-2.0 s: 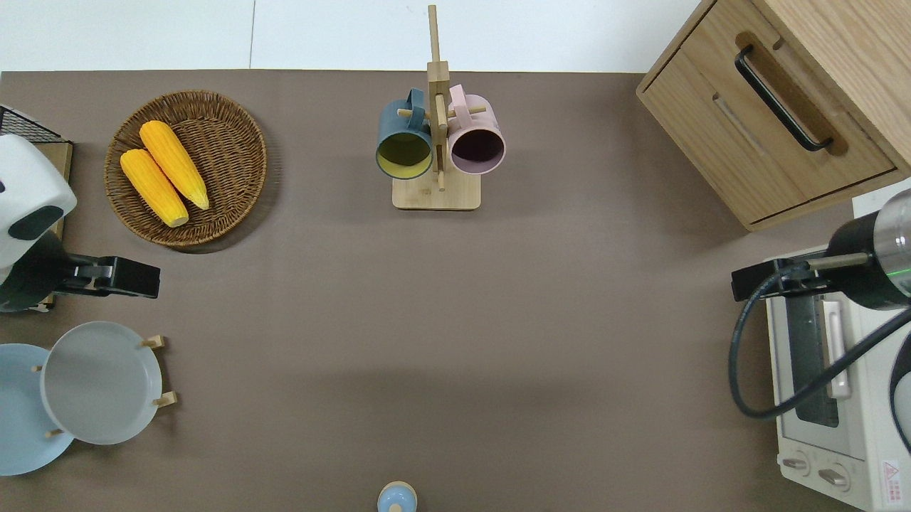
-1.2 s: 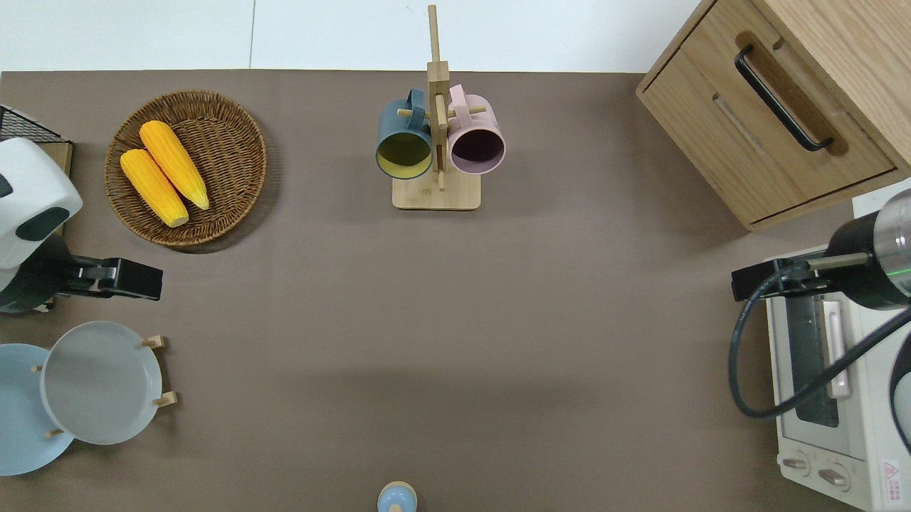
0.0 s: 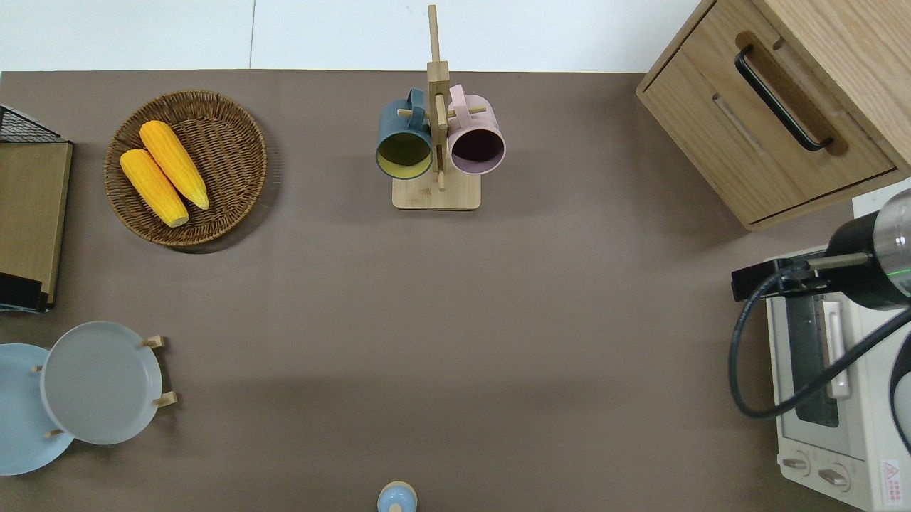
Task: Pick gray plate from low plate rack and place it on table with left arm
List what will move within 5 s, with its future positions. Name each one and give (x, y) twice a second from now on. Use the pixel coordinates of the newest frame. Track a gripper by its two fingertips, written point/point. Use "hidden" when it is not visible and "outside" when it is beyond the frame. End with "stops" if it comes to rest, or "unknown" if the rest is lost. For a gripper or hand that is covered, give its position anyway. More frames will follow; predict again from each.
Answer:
gray plate: (101, 383) (101, 383) (101, 383) (101, 383) (101, 383) (102, 383) (103, 383) (103, 383) (83, 376) (56, 368) (54, 368)
robot's left gripper: (42, 304)/outside (28, 325)/outside (43, 350)/outside (74, 372)/(2, 375) (85, 381)/(19, 383) (96, 386)/(33, 388) (79, 389)/(65, 389) (78, 388)/(69, 389) (60, 383)/(51, 383) (23, 373)/(14, 373) (17, 374)/(8, 374)

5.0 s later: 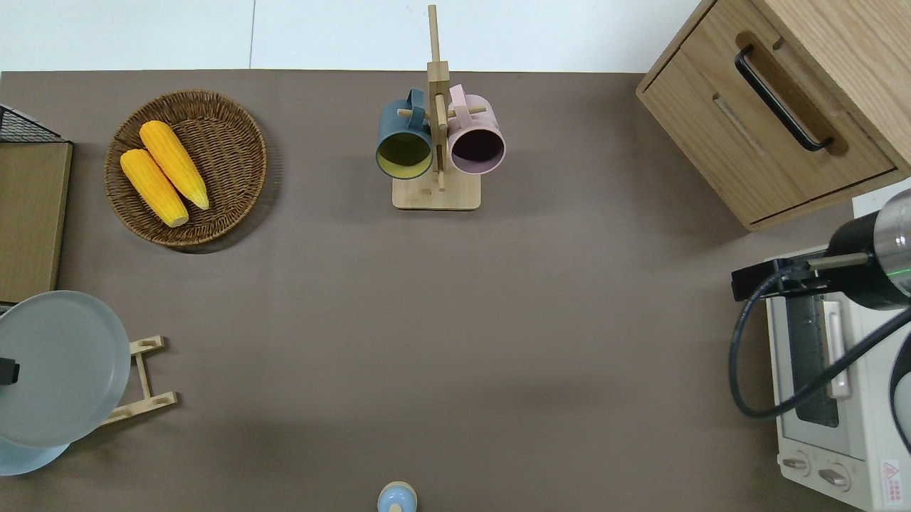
gray plate: (54, 368) (93, 375) (158, 379) (225, 382) (252, 388) (263, 394) (269, 393) (274, 391) (296, 388) stops
robot's left gripper: (17, 374)/(8, 374) (60, 381)/(52, 381) (130, 380)/(124, 381) (197, 383)/(191, 384) (226, 388)/(221, 388) (239, 394)/(234, 393) (246, 395)/(241, 394) (249, 391)/(245, 391) (262, 391)/(237, 389) (259, 380)/(222, 377) (225, 346)/(175, 346)

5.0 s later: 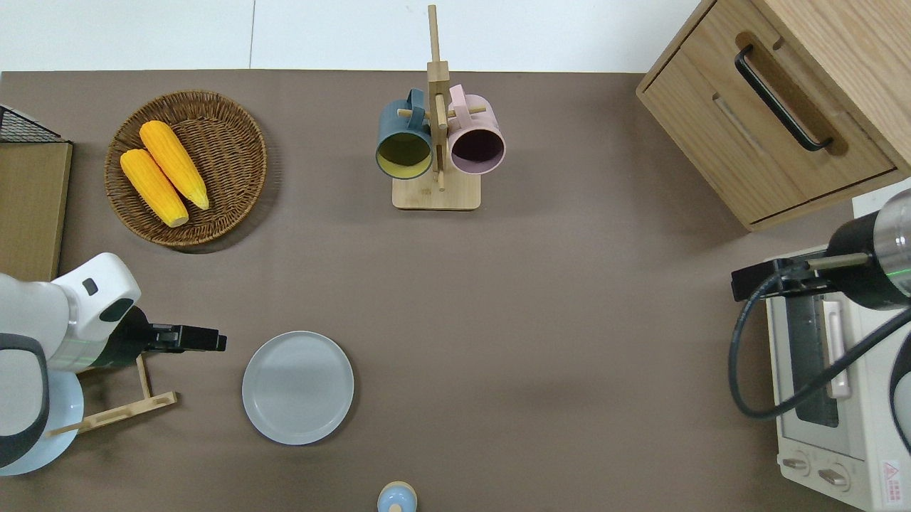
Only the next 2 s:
robot's left gripper: (225, 346)/(175, 346) (172, 325)/(106, 325) (142, 343)/(69, 341) (161, 346)/(83, 336) (163, 340)/(86, 331)

